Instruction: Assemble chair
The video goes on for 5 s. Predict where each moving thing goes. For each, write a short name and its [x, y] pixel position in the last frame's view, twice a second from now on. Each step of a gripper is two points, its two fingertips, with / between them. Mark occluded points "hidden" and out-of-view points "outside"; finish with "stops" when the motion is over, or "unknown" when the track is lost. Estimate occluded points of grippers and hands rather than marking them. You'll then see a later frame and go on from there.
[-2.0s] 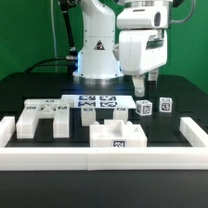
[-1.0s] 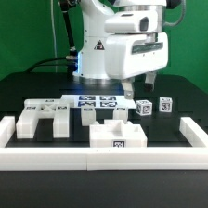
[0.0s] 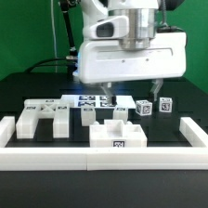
white chair seat: [118, 136] [118, 136] [118, 136] [118, 136] [118, 136] [112, 137] [115, 137] [132, 138] [151, 140] [164, 142] [164, 142]
gripper: [114, 106]/[147, 103] [114, 107]/[148, 105] [115, 125]/[150, 122] [118, 135]/[151, 132] [124, 136]/[145, 134] [134, 135]/[136, 135] [134, 135]/[136, 135] [155, 135]/[157, 135] [173, 137]/[175, 137] [186, 140]/[188, 140] [179, 140]/[187, 140]

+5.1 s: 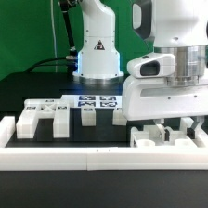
gripper: [173, 140]/[187, 139] [155, 128]/[189, 125] [130, 103]/[163, 101] [111, 104]/[143, 102] [105, 105]/[136, 105] [105, 106]/[137, 105] [108, 107]/[138, 106] [108, 105]/[138, 104] [107, 107]/[137, 107] [105, 112]/[134, 113] [105, 117]/[134, 117]

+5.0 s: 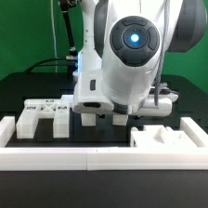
white chair leg: [121, 115] [121, 115] [121, 114] [126, 102] [131, 98] [136, 94] [139, 97] [148, 94] [163, 93] [178, 98] [180, 100]
gripper: [105, 117]/[134, 117] [109, 117]/[131, 118] [114, 116]/[127, 116] [118, 105]/[132, 104] [118, 112]/[132, 111] [127, 97]/[142, 96] [132, 93]/[147, 93] [141, 86]/[157, 85] [144, 82]/[161, 82] [171, 87]/[187, 86] [173, 86]/[189, 86]

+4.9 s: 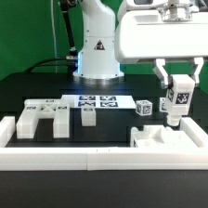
white chair leg: [179, 98] [183, 107] [189, 115] [188, 121] [187, 124] [186, 125] stops
gripper: [172, 87]/[189, 87] [177, 92]/[193, 91] [181, 104]/[197, 103] [182, 108]/[198, 107] [180, 113]/[196, 112] [174, 114]/[201, 113] [170, 114]/[205, 112] [172, 102]/[206, 101] [170, 106]/[205, 103] [169, 110]/[203, 106] [170, 112]/[203, 108]

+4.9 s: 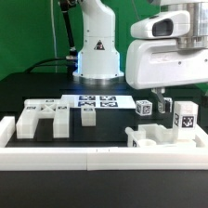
white chair seat: [161, 141] [161, 141] [162, 141] [168, 141] [171, 141] [170, 140] [168, 140] [168, 140] [169, 140] stops
white chair leg: [185, 124] [185, 124] [185, 124] [188, 125] [190, 125] [190, 125] [190, 125] [191, 125] [192, 125] stops
gripper: [169, 112]/[204, 107] [179, 112]/[194, 110] [178, 112]/[195, 111] [181, 112]/[199, 113] [184, 112]/[200, 113] [177, 110]/outside [176, 112]/outside [178, 113]/outside [183, 114]/[203, 111] [186, 113]/[202, 112] [185, 114]/[203, 114]

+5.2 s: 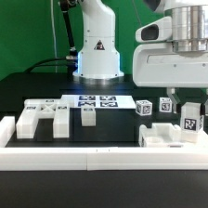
gripper: [184, 113]/[202, 114] [186, 113]/[200, 115] [186, 112]/[201, 116] [179, 110]/outside [176, 113]/outside [177, 115]/outside [181, 115]/outside [187, 115]/[203, 114] [186, 114]/[204, 115] [190, 115]/[204, 117] [192, 114]/[203, 117]

